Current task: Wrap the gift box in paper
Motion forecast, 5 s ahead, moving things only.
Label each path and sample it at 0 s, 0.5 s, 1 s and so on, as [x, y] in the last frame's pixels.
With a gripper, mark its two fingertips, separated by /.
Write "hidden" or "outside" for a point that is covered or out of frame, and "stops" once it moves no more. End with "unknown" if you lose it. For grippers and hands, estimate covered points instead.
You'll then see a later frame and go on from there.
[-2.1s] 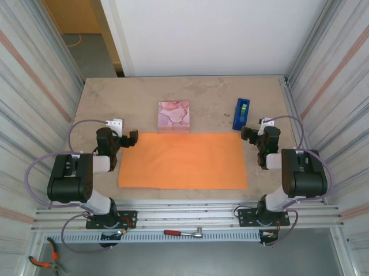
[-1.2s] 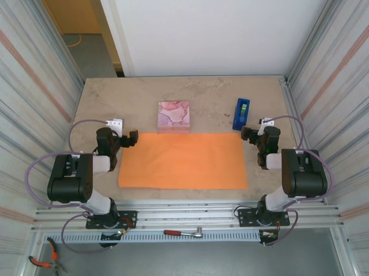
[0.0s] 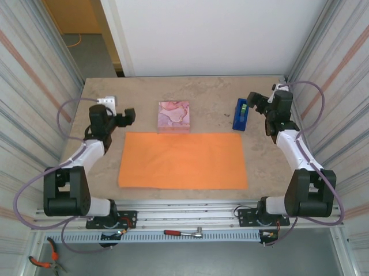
pink marbled gift box: [174, 117] [174, 117] [174, 117] [175, 116] [176, 115] [178, 114] [180, 131] [182, 152] [183, 151] [182, 150] [179, 146]
robot's left gripper: [112, 110]/[131, 110] [142, 110]/[154, 107] [152, 118]/[161, 114] [158, 121]/[166, 118] [161, 117]/[167, 114] [163, 113]/[170, 111] [165, 134]/[173, 132] [166, 155]/[175, 154] [157, 147]/[168, 144] [154, 150]/[160, 147] [148, 146]/[153, 141]
robot's right gripper: [253, 95]/[272, 102] [206, 97]/[220, 102] [183, 112]/[195, 118] [181, 116]/[191, 121] [183, 114]/[189, 117] [187, 111]/[192, 114] [189, 132]/[195, 135] [191, 153]/[197, 155] [198, 143]/[209, 148] [210, 150]/[210, 150] [202, 146]/[203, 146]

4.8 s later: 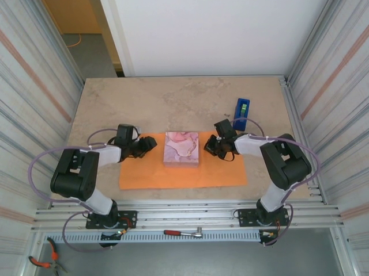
pink marbled gift box: [182, 150] [175, 140] [171, 136] [170, 135] [170, 135] [171, 135] [174, 135] [177, 137] stops
orange wrapping paper: [182, 159] [176, 150] [172, 145] stops
robot's left gripper: [150, 149]/[156, 144] [143, 139]/[148, 134] [139, 134]/[145, 129] [139, 129]/[147, 122] [148, 134]/[155, 128] [155, 137]/[162, 132] [157, 137]/[164, 132] [161, 140]/[168, 135] [161, 142]/[168, 137] [159, 140]/[167, 135] [156, 136]/[165, 132]
robot's right gripper: [206, 149]/[206, 149] [198, 140]/[198, 140] [198, 134]/[198, 134] [188, 123]/[198, 128] [181, 132]/[191, 136] [180, 132]/[187, 136] [183, 131]/[188, 134] [187, 135]/[193, 138] [186, 135]/[194, 140] [186, 136]/[195, 141] [196, 131]/[213, 139]

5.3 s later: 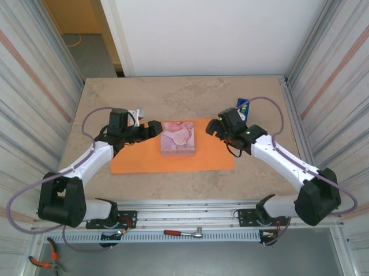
robot's left gripper: [152, 132]/[163, 128] [147, 135]/[161, 131] [147, 137]/[161, 133] [147, 138]/[161, 134] [147, 138]/[161, 135] [147, 138]/[162, 135] [148, 138]/[162, 135] [148, 138]/[162, 135] [148, 138]/[162, 135] [148, 139]/[162, 136] [150, 134]/[163, 131]
robot's right gripper: [212, 128]/[231, 137] [231, 149]/[246, 159] [230, 157]/[239, 162] [228, 160]/[235, 164] [228, 160]/[235, 164] [228, 161]/[234, 164] [225, 161]/[232, 165] [223, 156]/[231, 160] [224, 148]/[231, 152] [226, 152]/[231, 154] [224, 147]/[224, 147]

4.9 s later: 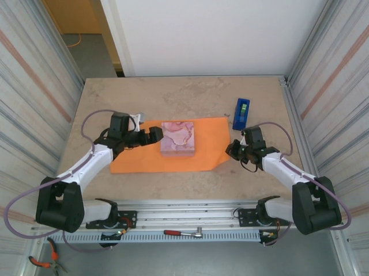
orange wrapping paper: [171, 145] [165, 144] [162, 144] [161, 143] stops
robot's left gripper: [149, 137]/[163, 134] [164, 126]/[177, 124] [173, 123]/[187, 120] [179, 128]/[191, 126] [187, 128]/[187, 128] [181, 128]/[181, 128] [174, 132]/[174, 132] [165, 132]/[172, 131] [154, 130]/[169, 128] [159, 137]/[174, 135] [160, 140]/[173, 139]
robot's right gripper: [227, 150]/[227, 150] [205, 140]/[206, 140] [194, 143]/[194, 143] [191, 142]/[191, 142] [187, 140]/[195, 142] [199, 127]/[204, 129] [185, 133]/[187, 134] [181, 135]/[183, 136] [180, 135]/[182, 136] [180, 135]/[182, 136] [181, 133]/[186, 134]

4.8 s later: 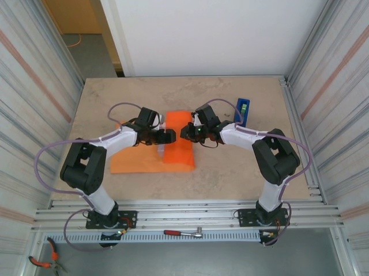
pink marbled gift box: [175, 139] [176, 140] [180, 142] stops
orange wrapping paper: [158, 144] [159, 144] [164, 145] stops
robot's right gripper: [180, 135]/[183, 136] [188, 127]/[191, 128] [190, 134]/[191, 134] [188, 137]/[188, 137] [188, 137]/[188, 137] [188, 137]/[188, 137] [202, 128]/[203, 128] [195, 132]/[195, 133] [185, 138]/[186, 138] stops

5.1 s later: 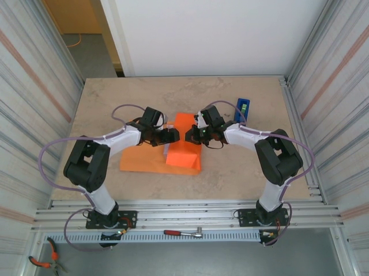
robot's left gripper: [166, 141]/[178, 138] [165, 142]/[176, 140] [166, 142]/[175, 141] [167, 143]/[175, 141] [168, 143]/[176, 142] [168, 143]/[176, 142] [168, 143]/[176, 141] [144, 139]/[155, 135] [121, 161]/[133, 152] [122, 164]/[133, 154] [129, 156]/[139, 148]
robot's right gripper: [184, 139]/[185, 139] [200, 129]/[200, 129] [203, 140]/[203, 140] [201, 140]/[201, 141] [203, 126]/[203, 127] [193, 128]/[193, 128] [193, 130]/[193, 131] stops

